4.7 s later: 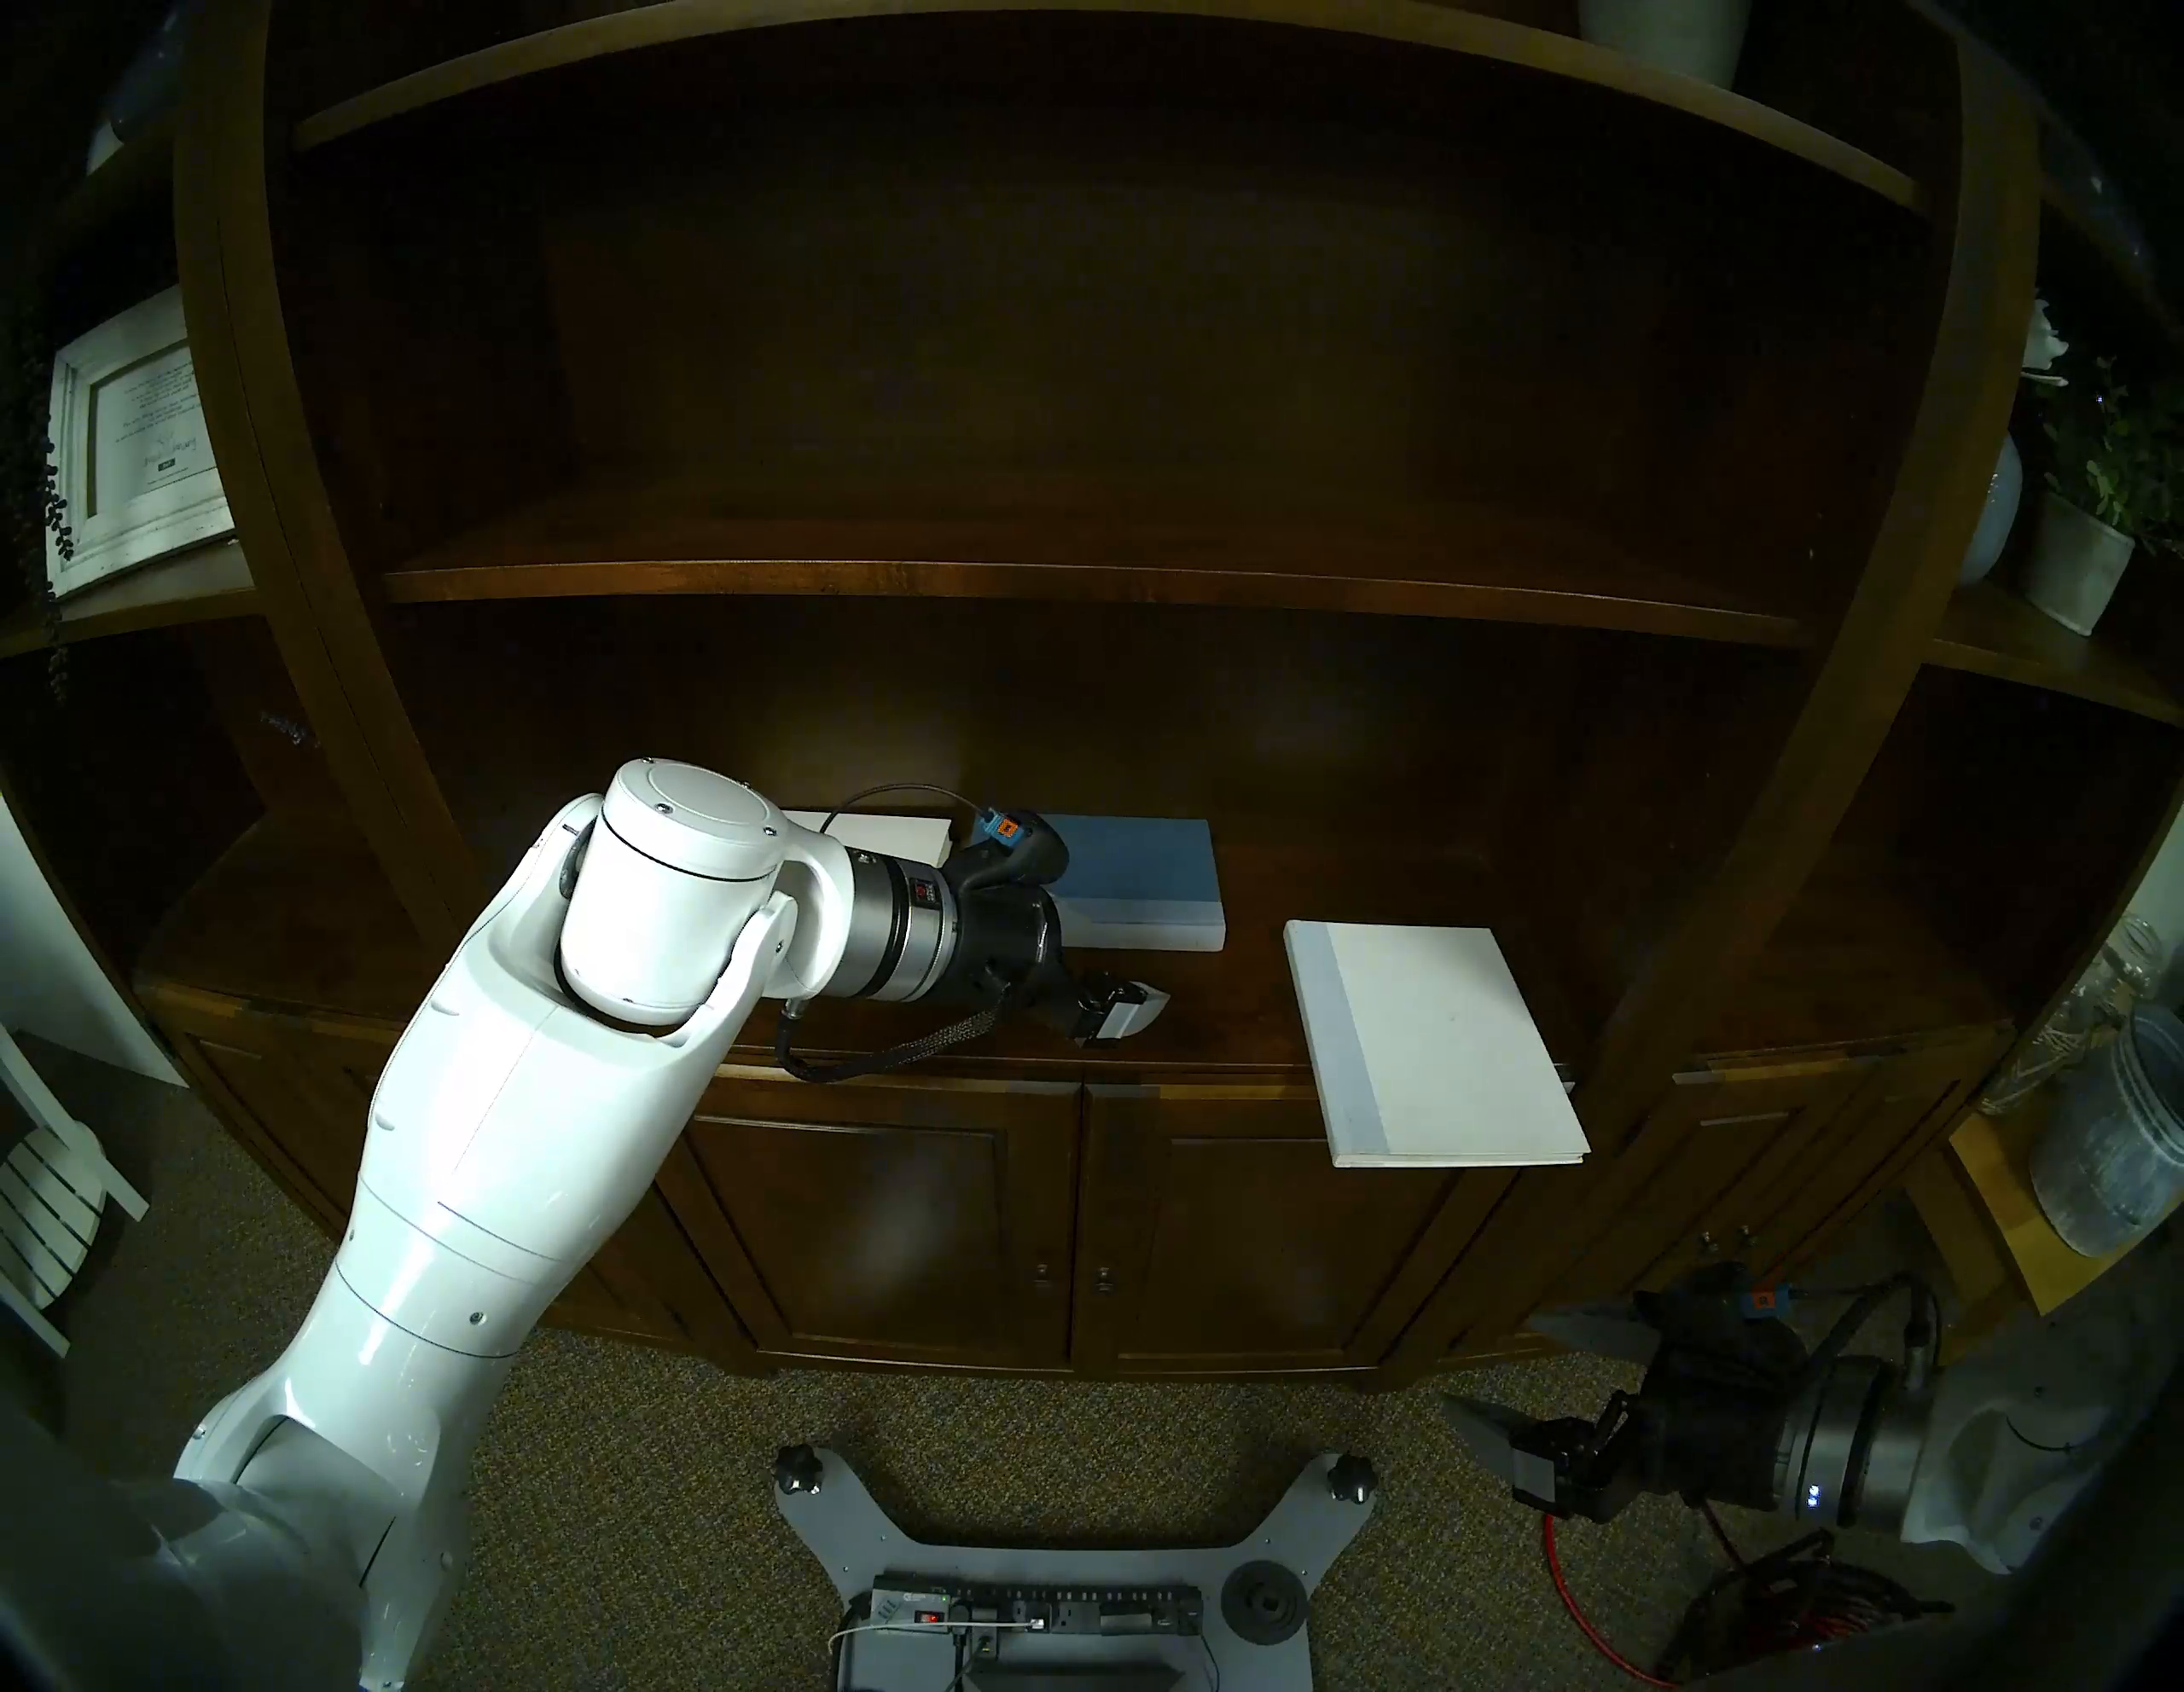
robot's right gripper: (1590, 1346)/(1515, 1420) (1605, 1271)/(1516, 1322) (1591, 1226)/(1495, 1259) (1597, 1248)/(1499, 1271) (1601, 1232)/(1506, 1258) (1595, 1183)/(1503, 1210) (1587, 1163)/(1497, 1190) (1567, 1167)/(1480, 1195) (1519, 1135)/(1432, 1170) (1515, 1133)/(1426, 1170) (1525, 1166)/(1434, 1201)

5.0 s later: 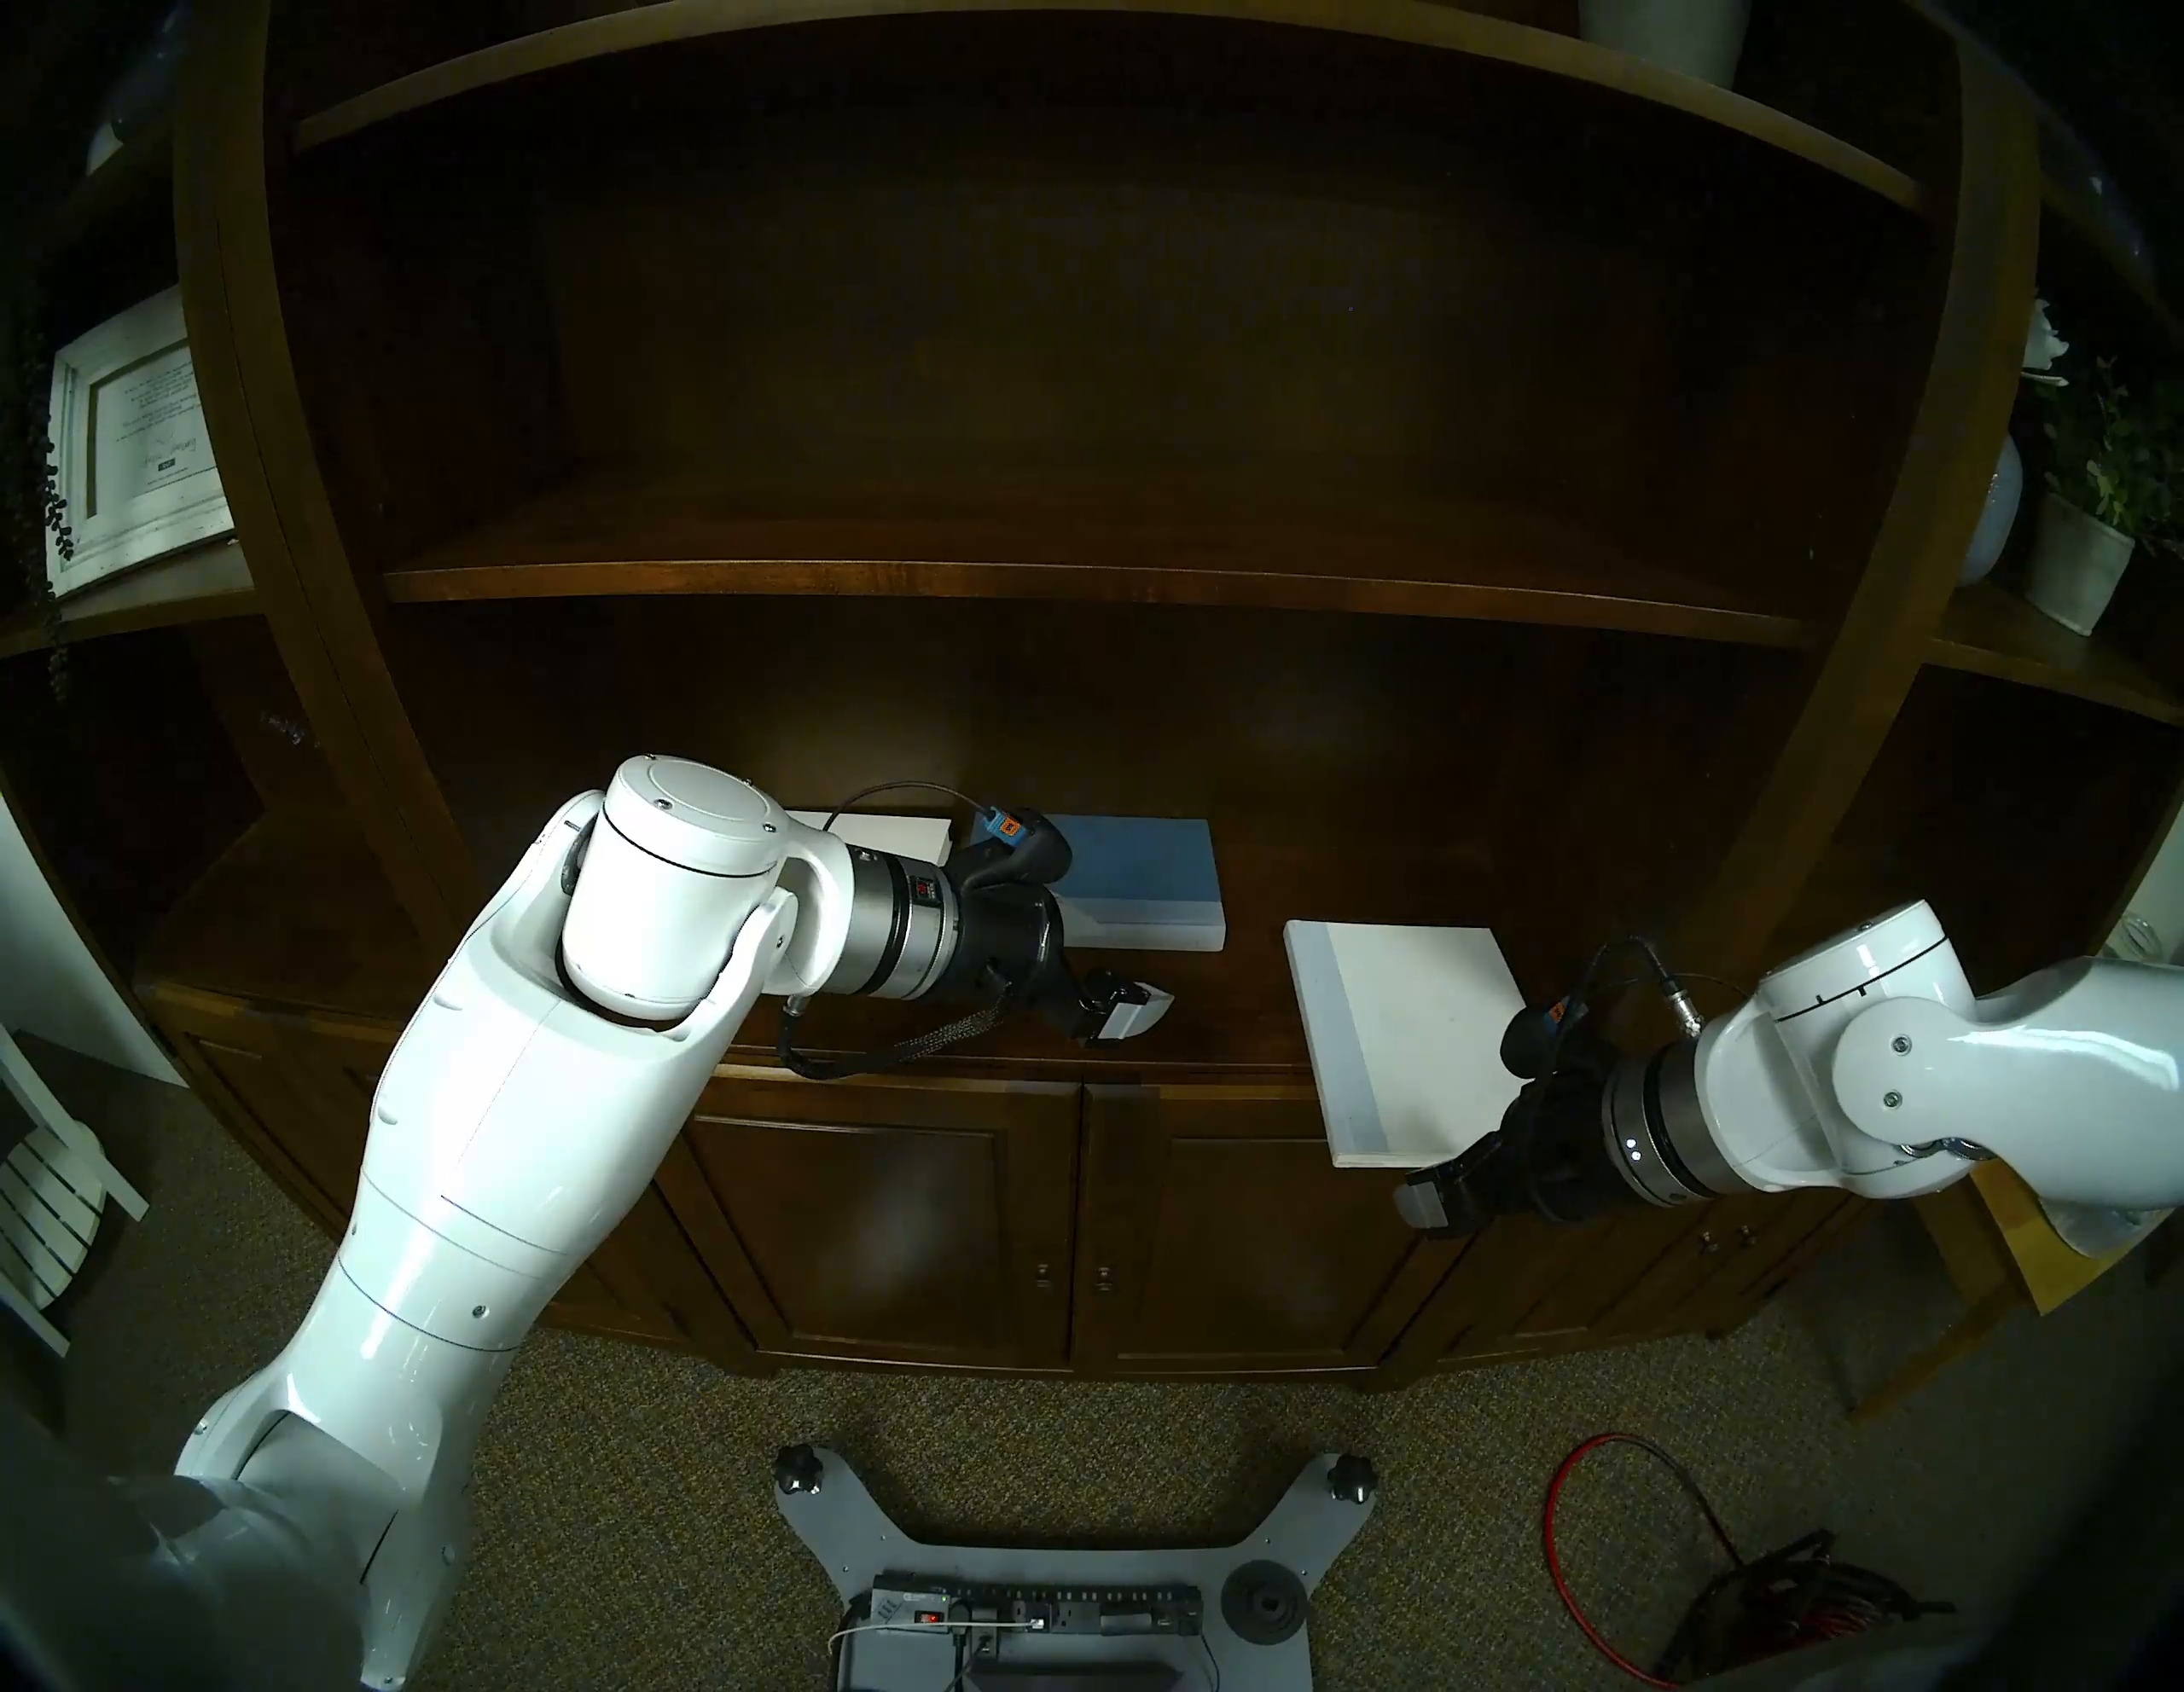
white book with grey spine: (1430, 1044) (1430, 1044) (1430, 1044) (1430, 1044) (1408, 1025) (1378, 979) stops
robot's right gripper: (1525, 1166)/(1434, 1201) (1571, 1256)/(1473, 1288) (1606, 1237)/(1508, 1261) (1592, 1179)/(1497, 1202) (1540, 1135)/(1448, 1160) (1481, 1096)/(1393, 1124) (1486, 1108)/(1394, 1140) (1495, 1119)/(1397, 1155) (1521, 1174)/(1412, 1213) (1492, 1207)/(1373, 1253) (1453, 1139)/(1329, 1174)

